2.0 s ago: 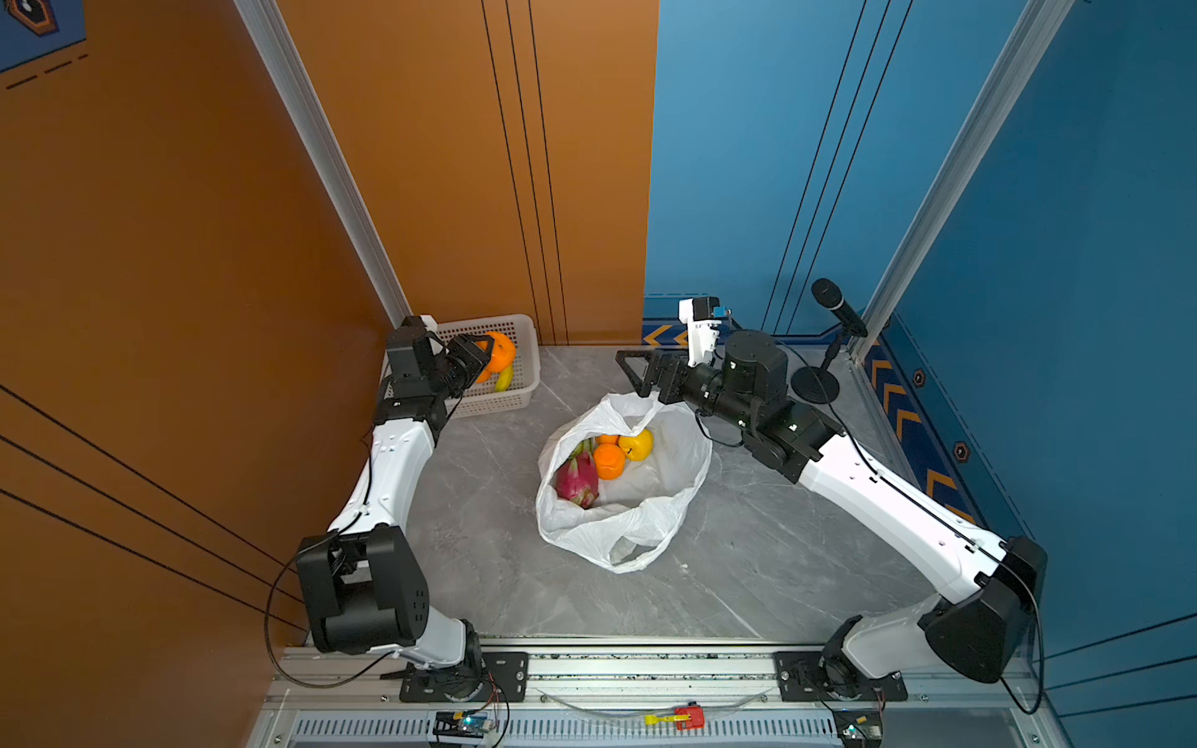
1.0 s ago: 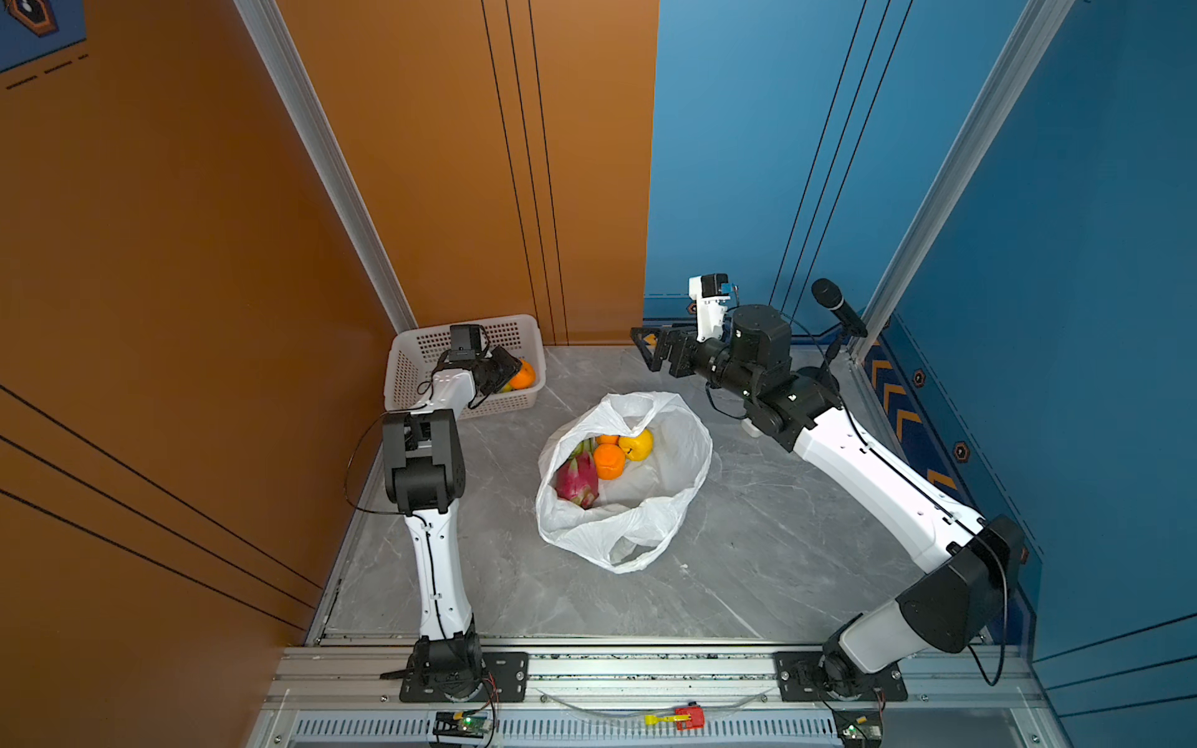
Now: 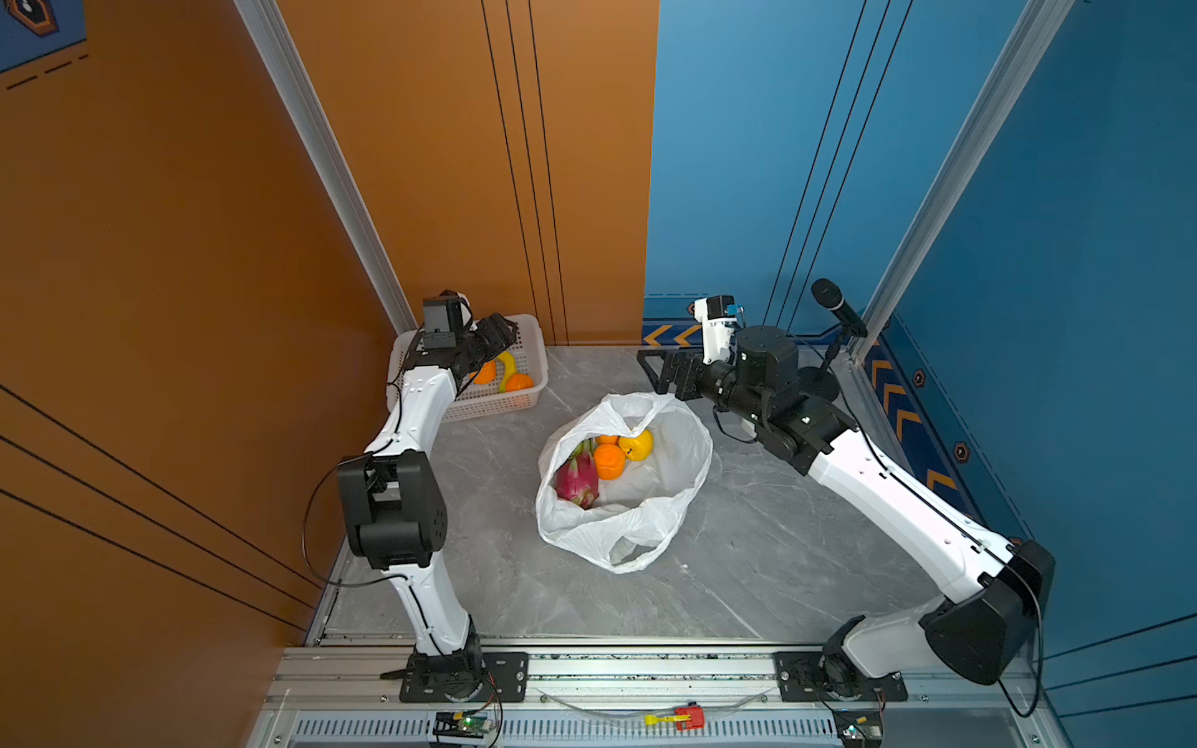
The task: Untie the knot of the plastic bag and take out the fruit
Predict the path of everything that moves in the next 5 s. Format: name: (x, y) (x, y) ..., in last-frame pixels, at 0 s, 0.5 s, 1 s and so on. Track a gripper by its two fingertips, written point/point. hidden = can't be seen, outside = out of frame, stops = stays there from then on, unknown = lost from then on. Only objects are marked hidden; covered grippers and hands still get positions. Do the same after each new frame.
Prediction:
round yellow fruit: (636, 443) (636, 443) (636, 443) (636, 443) (634, 443) (634, 445) (633, 445) (631, 445) (629, 444) (648, 418) (672, 385)
robot's left gripper: (493, 345)/(517, 327) (537, 356)/(564, 344) (577, 408)/(608, 409) (596, 419)/(610, 420) (594, 402)/(608, 401) (593, 399)/(608, 397) (594, 400)/(609, 398) (593, 406)/(608, 404) (593, 405)/(608, 403) (581, 389)/(602, 388) (588, 362)/(617, 369)
robot's right gripper: (639, 355)/(677, 352) (641, 416)/(675, 411) (637, 451)/(670, 449) (632, 460)/(664, 459) (621, 438)/(654, 450) (625, 425)/(655, 443) (626, 429)/(650, 443) (626, 432)/(647, 445) (621, 429)/(644, 441) (637, 407)/(658, 420) (673, 370)/(686, 388)

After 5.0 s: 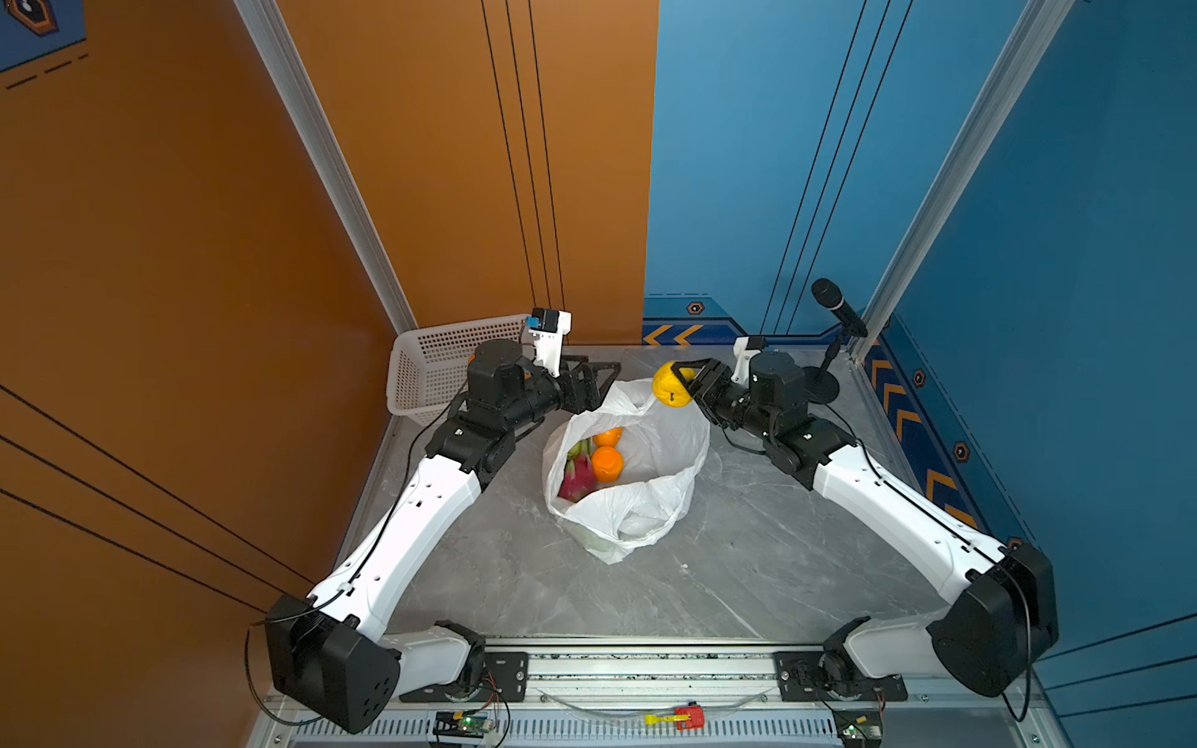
round yellow fruit: (673, 383) (667, 360) (657, 357) (643, 352) (577, 329) (509, 331) hidden (481, 385) stops
robot's left gripper: (590, 360)/(620, 368) (625, 356)/(657, 373) (643, 350)/(672, 368) (642, 350)/(668, 363) (565, 330)/(598, 332) (495, 343)/(526, 333) (465, 366)/(491, 349) (469, 394)/(492, 376) (473, 403)/(502, 379) (467, 366)/(501, 340) (512, 371)/(555, 353)
robot's right gripper: (674, 368)/(688, 386) (673, 341)/(677, 363) (656, 340)/(657, 361) (656, 337)/(657, 361) (679, 328)/(691, 350) (658, 339)/(689, 347) (637, 342)/(673, 339) (647, 336)/(683, 334) (648, 335)/(683, 334) (643, 340)/(678, 338) (637, 372)/(668, 370)

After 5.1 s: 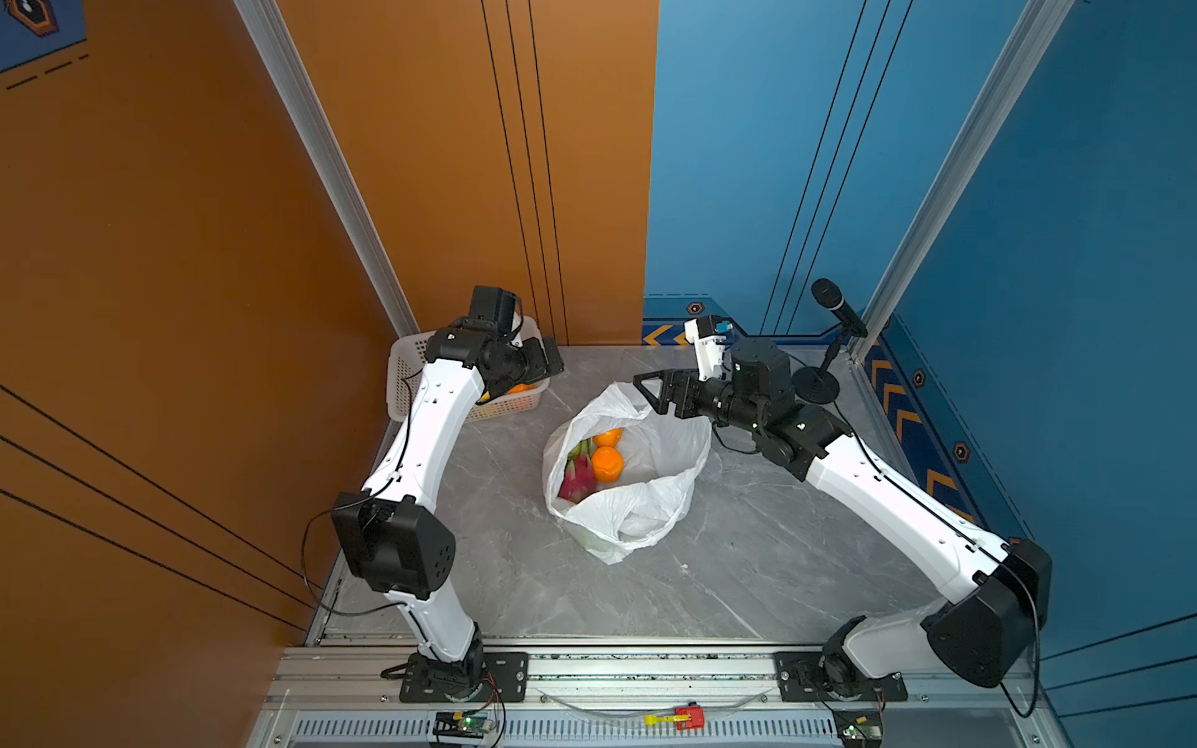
white plastic bag: (627, 467) (627, 467) (627, 485) (624, 491) (617, 490) (608, 490) (602, 488) stops
pink dragon fruit: (578, 479) (578, 479) (579, 481) (580, 482) (582, 482) (574, 482) hidden hidden (582, 469) (591, 466) (600, 464)
robot's left gripper: (517, 380)/(560, 362) (543, 441)/(588, 436) (548, 503)/(586, 500) (550, 519)/(576, 516) (545, 519)/(562, 515) (537, 517)/(550, 513) (533, 515)/(544, 511) (531, 509)/(543, 505) (532, 500)/(544, 496) (534, 490)/(549, 485) (529, 481)/(558, 471)
robot's right gripper: (635, 380)/(667, 378) (618, 459)/(643, 455) (615, 539)/(639, 527) (615, 515)/(642, 504) (586, 479)/(617, 477) (560, 478)/(598, 476) (554, 481)/(591, 479) (563, 480)/(596, 479) (570, 475)/(603, 471) (579, 474)/(610, 468) (590, 471)/(616, 466)

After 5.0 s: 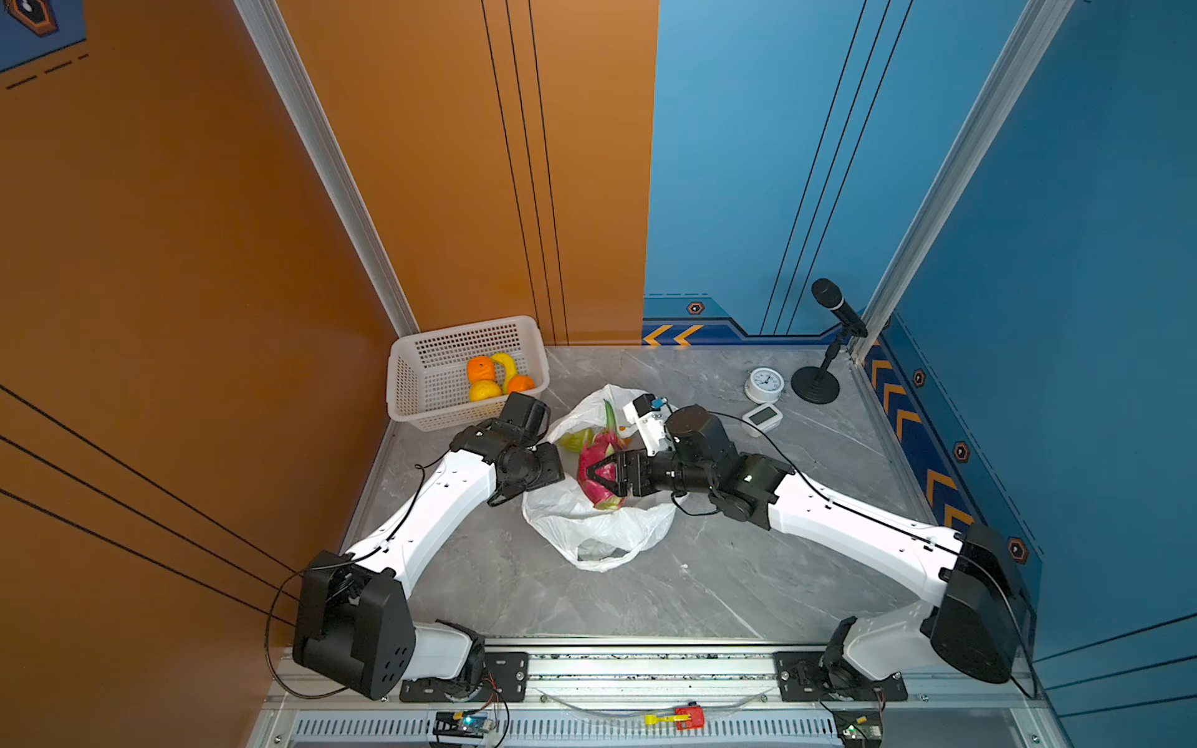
pink dragon fruit: (600, 464) (626, 389) (639, 346) (636, 340) (637, 338) (615, 328) (558, 310) (510, 322) hidden hidden hidden
robot's left gripper: (529, 481)/(558, 471) (523, 435)/(562, 420) (562, 369)/(601, 366) (604, 361)/(643, 365) (613, 346)/(652, 354) (621, 344)/(650, 351) (540, 319)/(575, 318) (492, 332)/(529, 331) (454, 353)/(489, 351) (443, 362)/(474, 363) (432, 366)/(462, 372)
robot's right gripper: (590, 470)/(616, 466) (620, 387)/(643, 394) (625, 337)/(643, 355) (629, 327)/(640, 351) (632, 325)/(638, 352) (635, 322)/(644, 355) (674, 304)/(684, 340) (674, 320)/(695, 352) (684, 318)/(708, 347) (686, 313)/(712, 336) (690, 309)/(714, 332)

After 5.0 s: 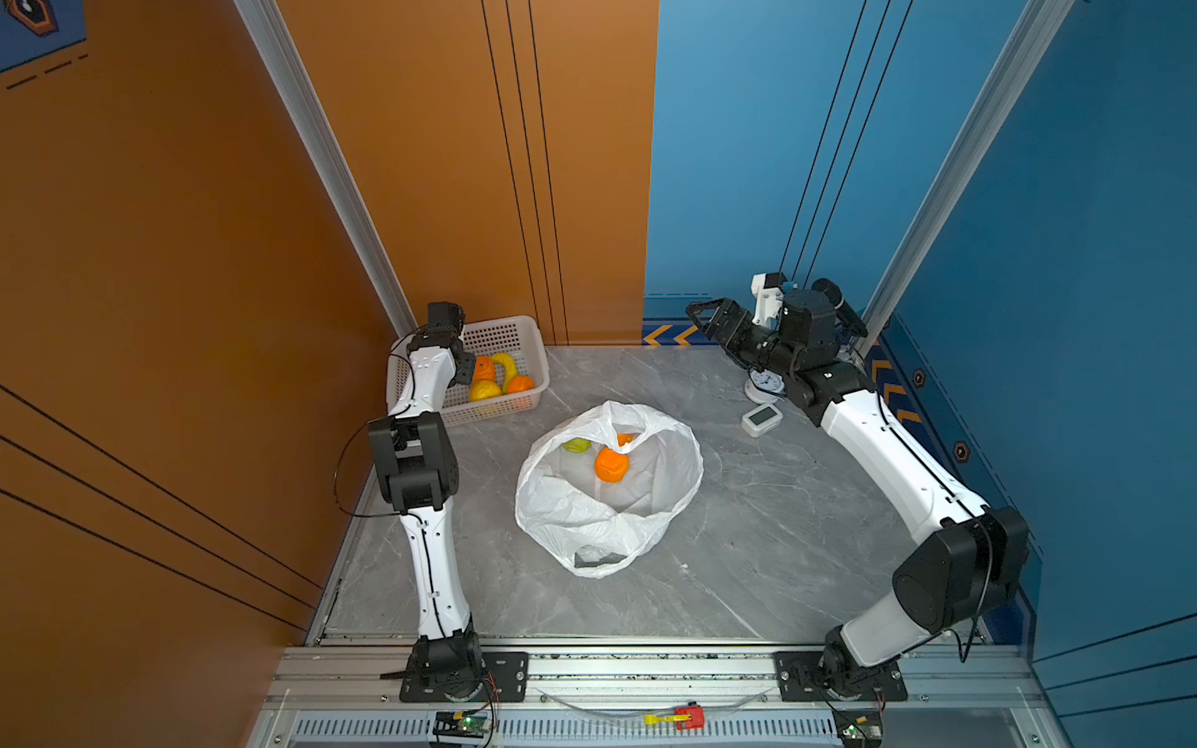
robot's left gripper: (433, 367)/(462, 373) (424, 381)/(464, 388) (431, 352)/(476, 356) (503, 339)/(549, 341) (549, 412)/(587, 421) (576, 435)/(601, 444) (593, 420)/(599, 422) (590, 409)/(597, 409) stops
robot's right gripper: (689, 309)/(714, 332) (685, 308)/(710, 331) (686, 312)/(713, 335) (655, 346)/(684, 367) (624, 413)/(655, 428) (612, 433)/(645, 444) (600, 477)/(634, 468) (595, 469)/(629, 464) (588, 455)/(621, 453) (593, 456)/(616, 455) (600, 450)/(618, 449)

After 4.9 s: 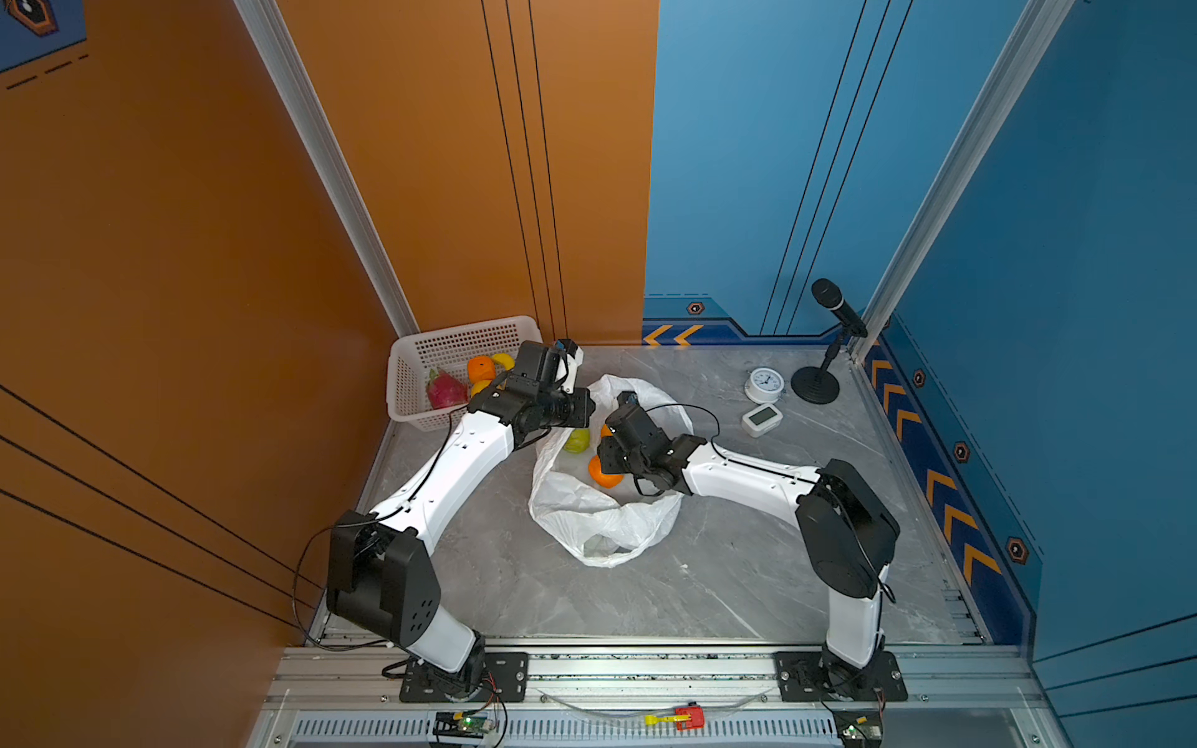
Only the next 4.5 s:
orange: (606, 469) (587, 479) (587, 484) (590, 487) (596, 489) (598, 490) (589, 466) (595, 442) (613, 402) (625, 361)
robot's left gripper: (587, 407)/(595, 407) (584, 402)/(592, 402) (557, 441)/(566, 440) (553, 443)/(562, 443) (548, 441)/(557, 440) (545, 441)/(557, 439) (540, 443)/(562, 440) (534, 427)/(564, 423) (545, 382)/(576, 389) (582, 369)/(616, 398)
robot's right gripper: (599, 450)/(617, 450) (598, 455)/(624, 454) (600, 516)/(632, 501) (580, 482)/(616, 469) (570, 485)/(605, 475) (577, 487)/(601, 480) (573, 463)/(597, 456) (579, 447)/(603, 442) (606, 387)/(627, 394) (613, 347)/(625, 366)

